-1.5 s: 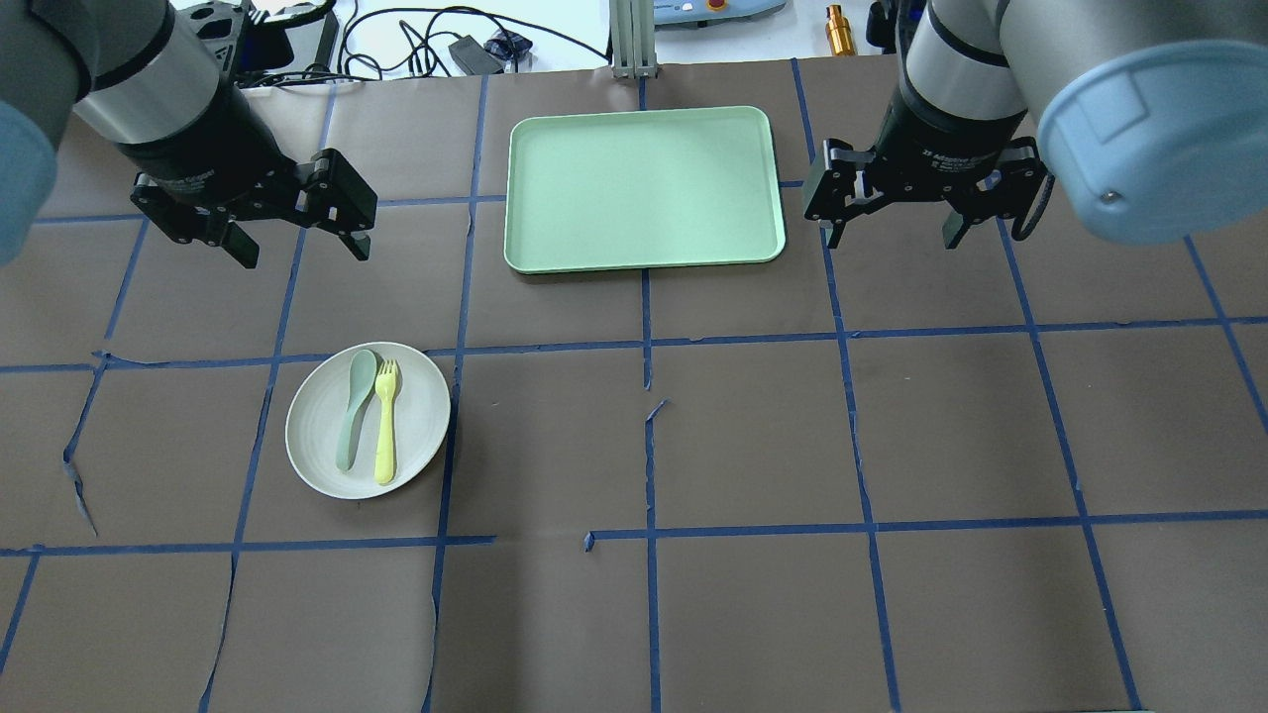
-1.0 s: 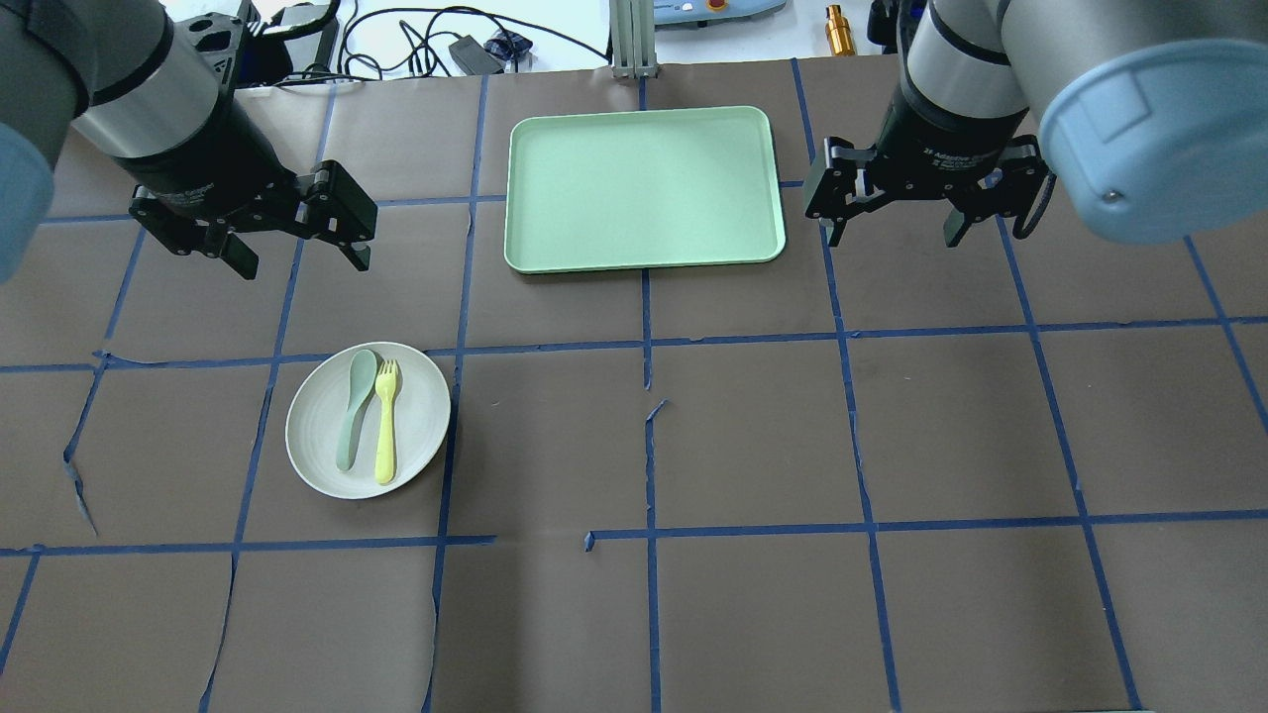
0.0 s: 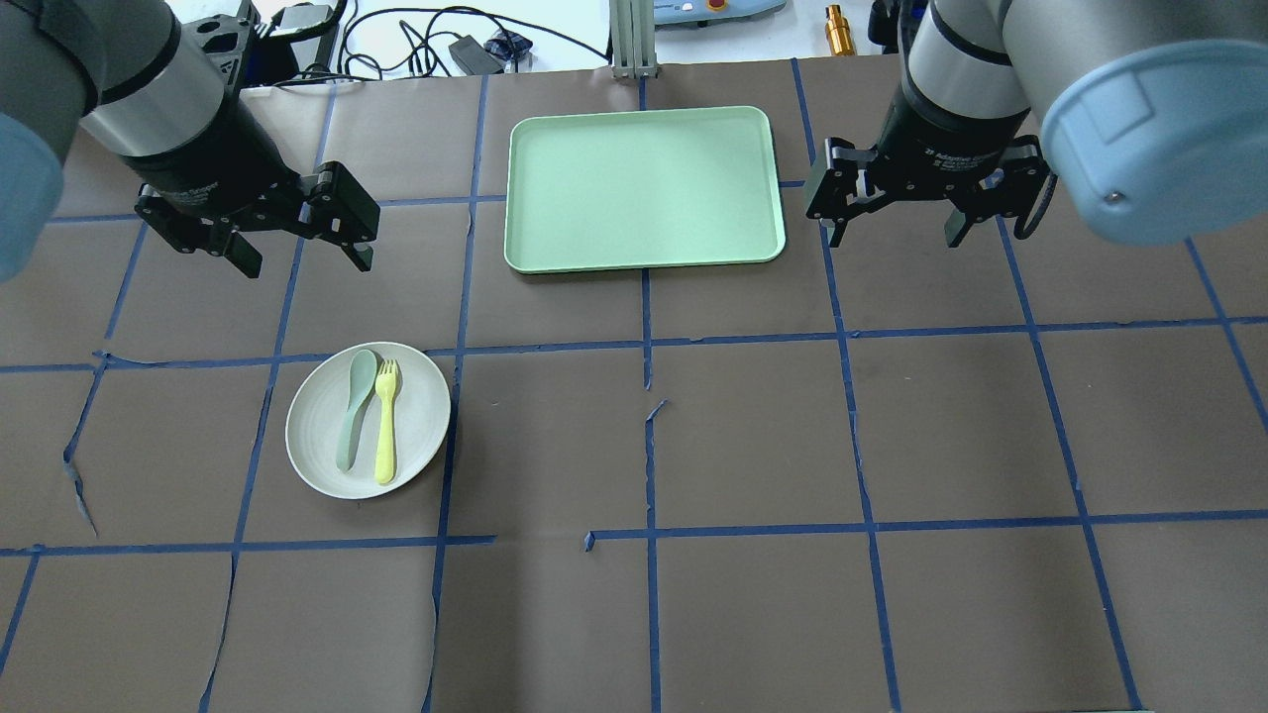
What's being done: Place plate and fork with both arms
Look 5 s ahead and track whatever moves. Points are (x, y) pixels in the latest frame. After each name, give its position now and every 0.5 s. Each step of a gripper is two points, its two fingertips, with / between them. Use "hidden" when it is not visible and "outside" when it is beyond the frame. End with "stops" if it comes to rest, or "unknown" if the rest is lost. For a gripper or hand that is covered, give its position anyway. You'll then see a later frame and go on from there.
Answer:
white round plate: (368, 420) (368, 420) (368, 420) (368, 420) (368, 420) (368, 420) (368, 420) (366, 422) (371, 416) (395, 360) (456, 283)
yellow plastic fork: (386, 422) (386, 422) (386, 422) (386, 422) (386, 422) (386, 422) (386, 422) (384, 425) (389, 420) (413, 364) (474, 287)
pale green spoon: (357, 406) (357, 406) (357, 406) (357, 406) (357, 406) (357, 406) (357, 406) (352, 407) (359, 399) (387, 346) (445, 273)
robot's left gripper: (263, 269)/(364, 262) (266, 269)/(366, 262) (267, 269)/(367, 262) (268, 279)/(368, 272) (275, 325)/(367, 317) (254, 372)/(331, 367) (257, 423)/(321, 424) (276, 430)/(309, 431) (298, 421)/(304, 421) (318, 358)/(322, 358) (386, 284)/(389, 283)

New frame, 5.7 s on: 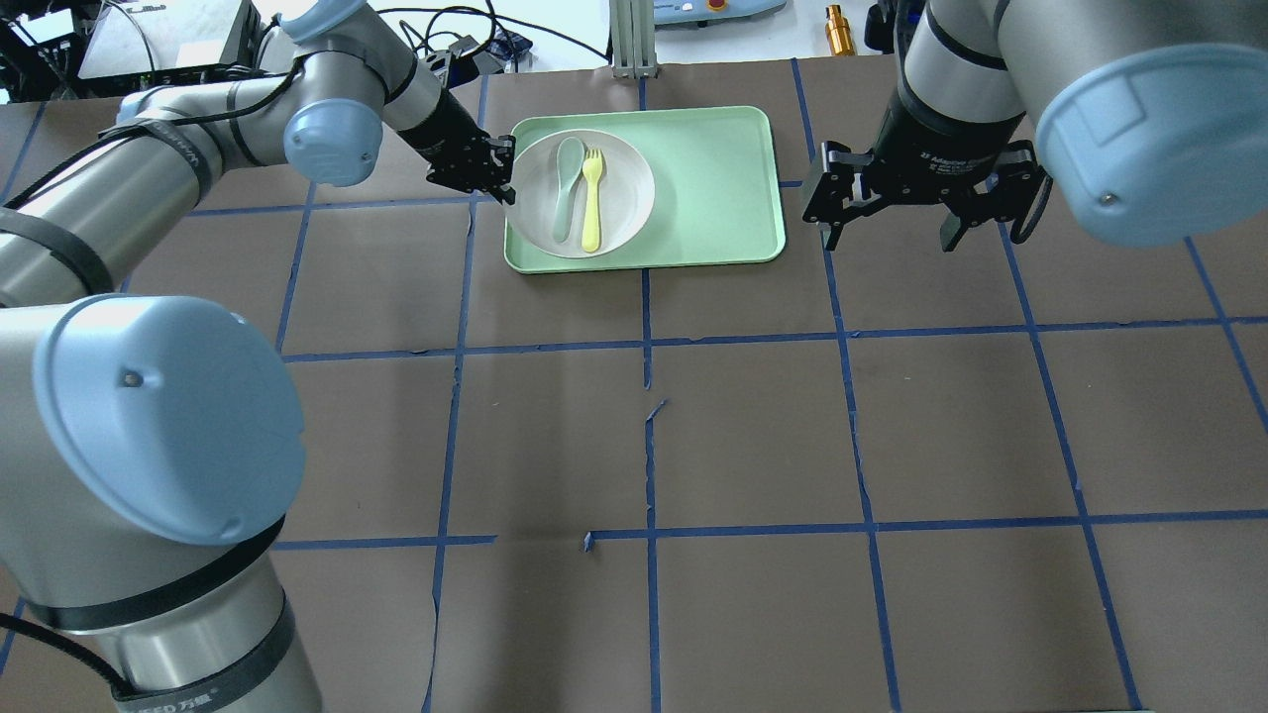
white round plate: (580, 192) (628, 179) (646, 172) stops
yellow plastic fork: (592, 200) (639, 183) (656, 176) stops
pale green spoon: (567, 186) (615, 173) (630, 168) stops
robot's left gripper: (502, 200)/(505, 199) (559, 187)/(561, 186) (575, 185)/(578, 184) (563, 179)/(587, 171) (452, 187)/(509, 167) (339, 250)/(416, 241) (285, 244)/(385, 239) (263, 239)/(370, 233) (280, 246)/(384, 239) stops
robot's right gripper: (835, 240)/(942, 242) (835, 241)/(941, 243) (835, 242)/(941, 243) (835, 243)/(941, 245) (834, 243)/(941, 245) (834, 246)/(941, 248) (835, 246)/(941, 248) (831, 239)/(935, 240) (789, 190)/(883, 184) (699, 121)/(779, 113) (656, 153)/(726, 144)

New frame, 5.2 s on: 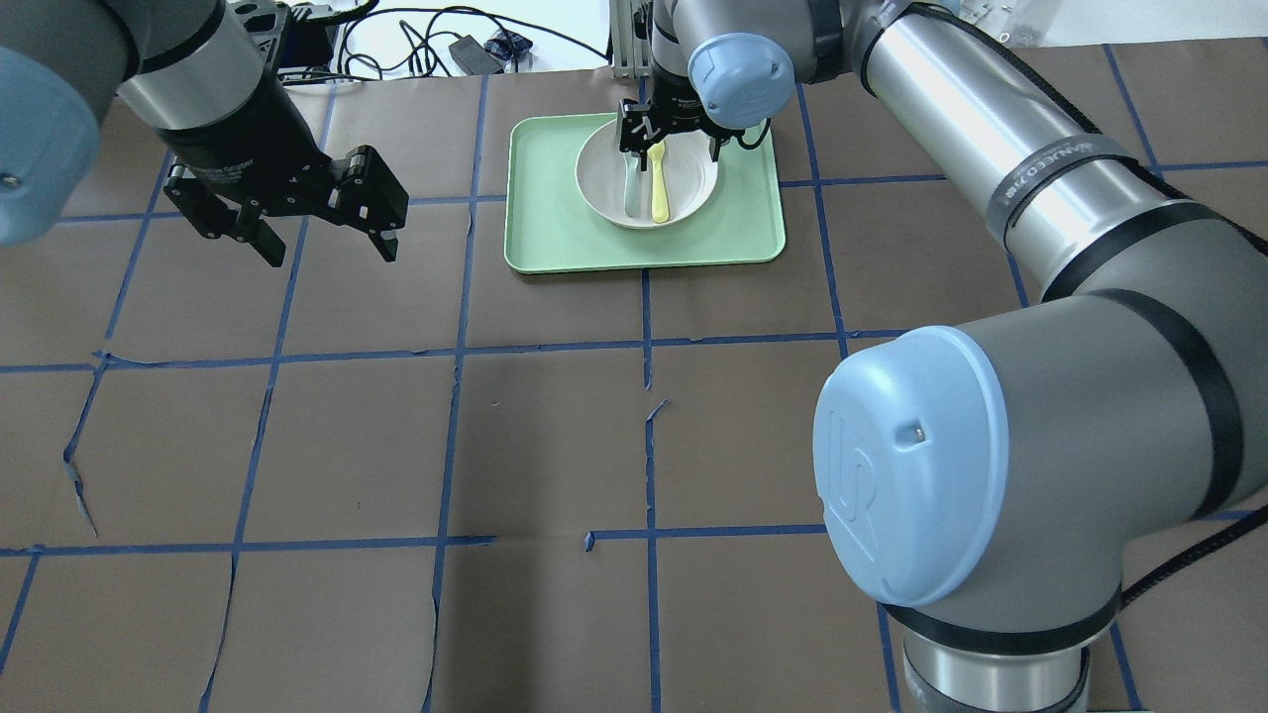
yellow plastic fork: (658, 174) (658, 174) (658, 174) (658, 174) (661, 174) (663, 174) (664, 169) (702, 147) (742, 156) (749, 166) (745, 176)
robot's right gripper: (650, 163)/(715, 156) (646, 175)/(687, 172) (647, 181)/(684, 178) (649, 185)/(684, 182) (653, 192)/(681, 190) (657, 192)/(677, 191) (660, 186)/(675, 185) (695, 158)/(711, 157) (751, 168)/(766, 169) (747, 183)/(763, 183) (739, 198)/(764, 198)

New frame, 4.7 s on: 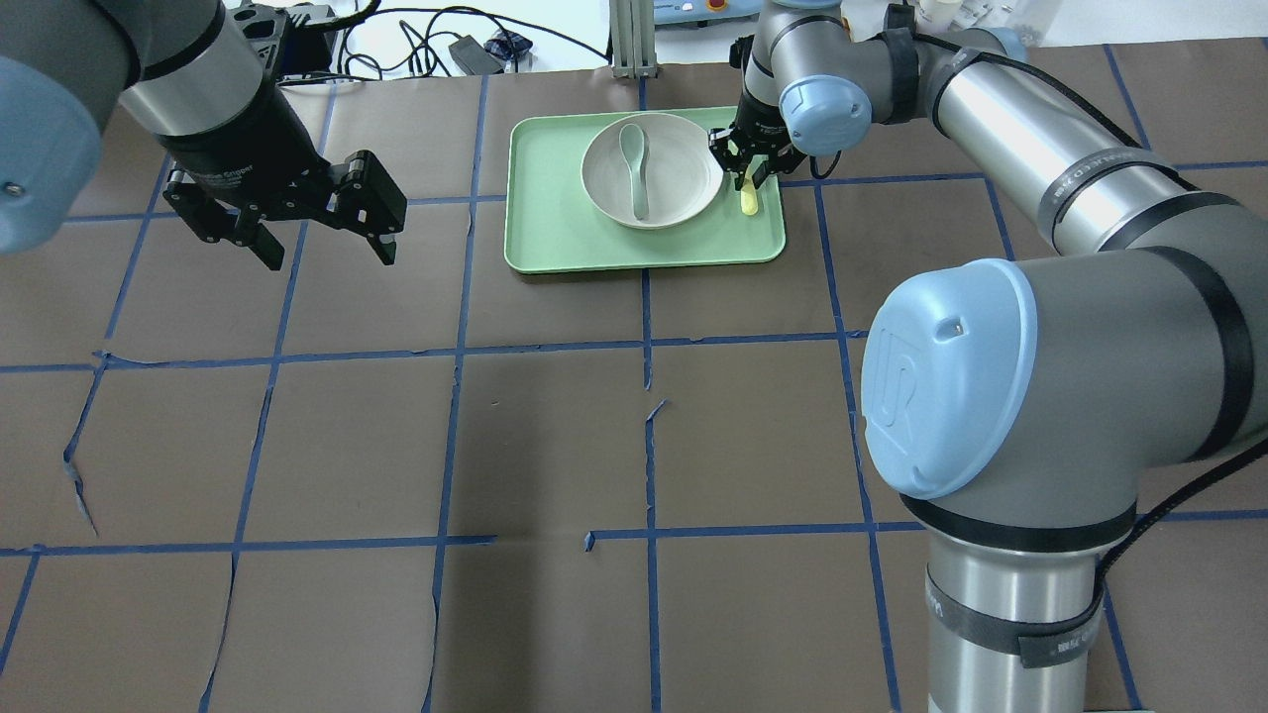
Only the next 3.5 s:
robot's right gripper: (745, 184)/(760, 185) (729, 199)/(775, 199) (741, 166)/(809, 163) (803, 176)/(890, 170) (844, 254)/(947, 247) (856, 235)/(966, 229) (862, 213)/(972, 208) (861, 213)/(971, 208)

